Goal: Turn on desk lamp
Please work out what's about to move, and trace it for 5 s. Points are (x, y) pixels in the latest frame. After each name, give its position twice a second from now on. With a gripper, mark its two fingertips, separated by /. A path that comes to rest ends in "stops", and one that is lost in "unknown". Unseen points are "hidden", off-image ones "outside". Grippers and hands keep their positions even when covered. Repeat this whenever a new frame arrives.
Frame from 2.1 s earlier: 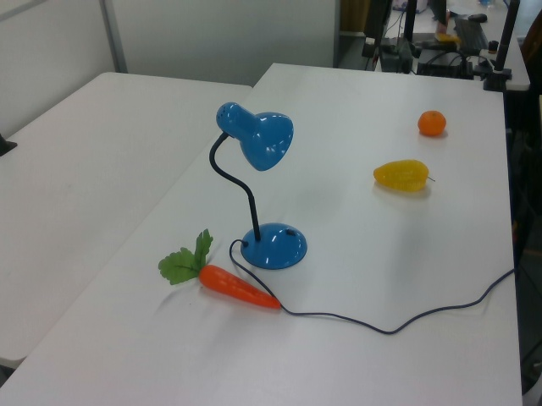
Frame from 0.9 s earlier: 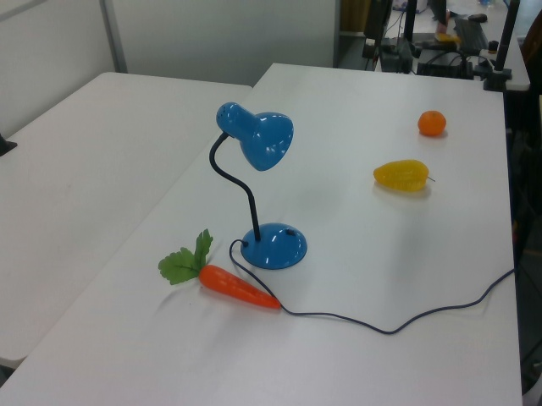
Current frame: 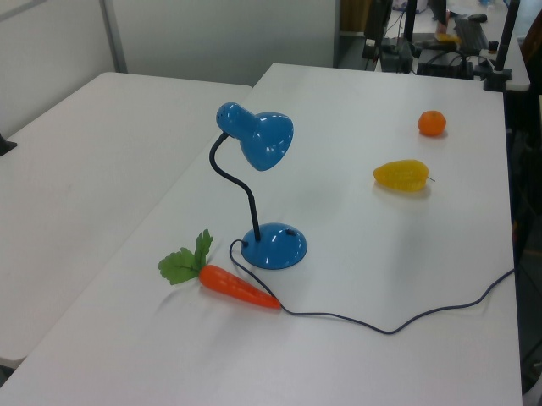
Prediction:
gripper: (375, 47)/(368, 58) (374, 51)/(368, 60) (371, 59)/(370, 62) (372, 72)/(372, 72) (368, 104)/(368, 104) (357, 136)/(357, 136) (341, 169)/(341, 169) (323, 191)/(323, 191) (311, 213)/(311, 213) (297, 223)/(298, 223) (292, 225)/(292, 226)

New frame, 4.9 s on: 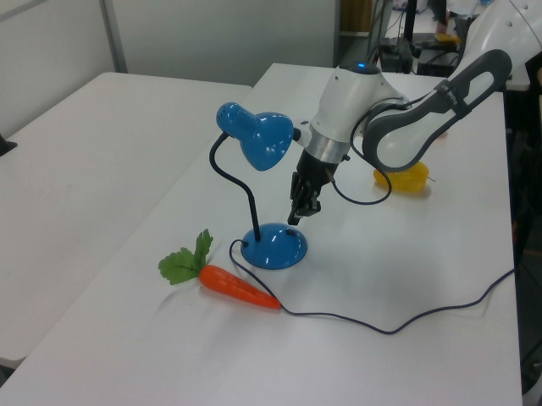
gripper: (292, 224)/(292, 224) (289, 229)/(289, 229) (288, 229)/(289, 229) (286, 229)/(286, 229) (286, 229)/(286, 230) (286, 230)/(286, 230) (285, 231)/(285, 232) (285, 231)/(286, 231) (309, 221)/(310, 221) (350, 192)/(350, 193) (374, 128)/(381, 141)

